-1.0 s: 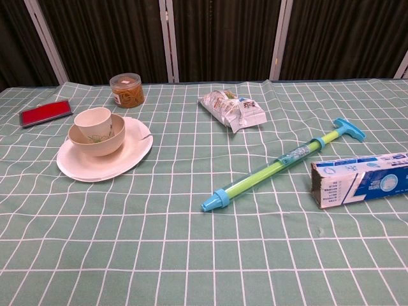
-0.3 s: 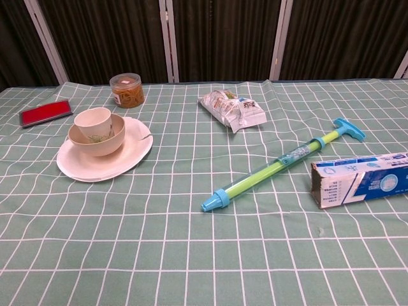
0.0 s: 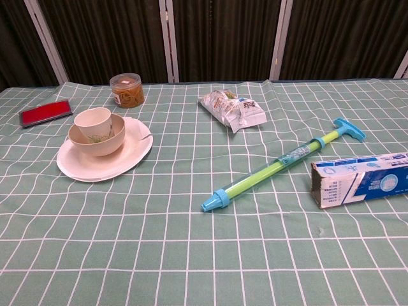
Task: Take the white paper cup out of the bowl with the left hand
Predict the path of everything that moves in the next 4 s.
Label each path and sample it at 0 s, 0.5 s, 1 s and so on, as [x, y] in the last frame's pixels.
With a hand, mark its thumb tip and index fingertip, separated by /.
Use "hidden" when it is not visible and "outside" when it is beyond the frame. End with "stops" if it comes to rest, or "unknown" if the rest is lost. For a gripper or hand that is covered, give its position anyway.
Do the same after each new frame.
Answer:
white paper cup: [95, 127] [95, 127] [95, 127] [94, 117] [56, 113] [31, 171] [31, 211] [42, 202] [65, 196]
left robot hand: outside [38, 117]/[45, 96] [80, 136]/[84, 119] [87, 135]/[87, 128] [48, 136]/[46, 130] [13, 194]/[12, 187] [5, 237]/[7, 230] [15, 228]/[27, 212] [14, 223]/[72, 167]

